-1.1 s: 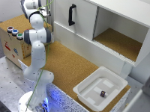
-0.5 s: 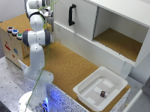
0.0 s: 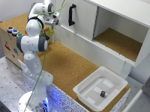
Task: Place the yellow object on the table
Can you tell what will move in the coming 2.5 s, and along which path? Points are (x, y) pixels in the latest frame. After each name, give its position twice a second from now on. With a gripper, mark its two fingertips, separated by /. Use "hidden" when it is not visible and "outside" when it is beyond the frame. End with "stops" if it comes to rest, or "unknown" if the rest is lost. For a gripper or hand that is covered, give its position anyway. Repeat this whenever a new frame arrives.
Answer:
small yellow object: (52, 31) (58, 39) (59, 47) (59, 54) (60, 57) (62, 60)
gripper: (55, 29)/(52, 28) (61, 37)/(58, 36) (62, 45)/(60, 44) (62, 53)/(60, 51) (62, 56)/(61, 54) (63, 57)/(61, 55)

